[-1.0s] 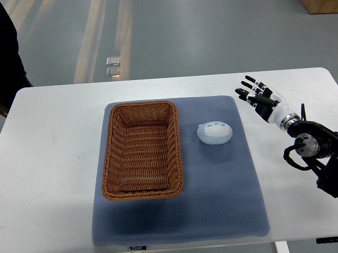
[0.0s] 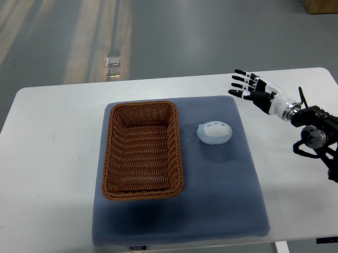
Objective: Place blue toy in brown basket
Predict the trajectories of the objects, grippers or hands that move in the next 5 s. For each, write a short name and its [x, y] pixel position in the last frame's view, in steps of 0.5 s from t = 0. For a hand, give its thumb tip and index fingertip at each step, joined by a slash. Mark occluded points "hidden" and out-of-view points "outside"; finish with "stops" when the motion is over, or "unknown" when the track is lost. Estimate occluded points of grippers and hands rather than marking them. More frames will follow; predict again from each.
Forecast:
blue plush toy: [214, 133] [214, 133] [214, 133] [214, 133] [214, 133] [216, 129] [194, 110] [144, 120] [142, 140] [149, 148] [147, 148]
five-fingered robot hand: [230, 92]/[232, 84] [214, 96]/[208, 65] [209, 118]/[184, 89] [215, 132]/[190, 107] [220, 146]/[195, 124] [217, 137]/[201, 120] [193, 116]/[180, 102] [146, 124]/[129, 108] [155, 123]/[129, 99] [190, 92]/[181, 65] [215, 77]/[220, 53]

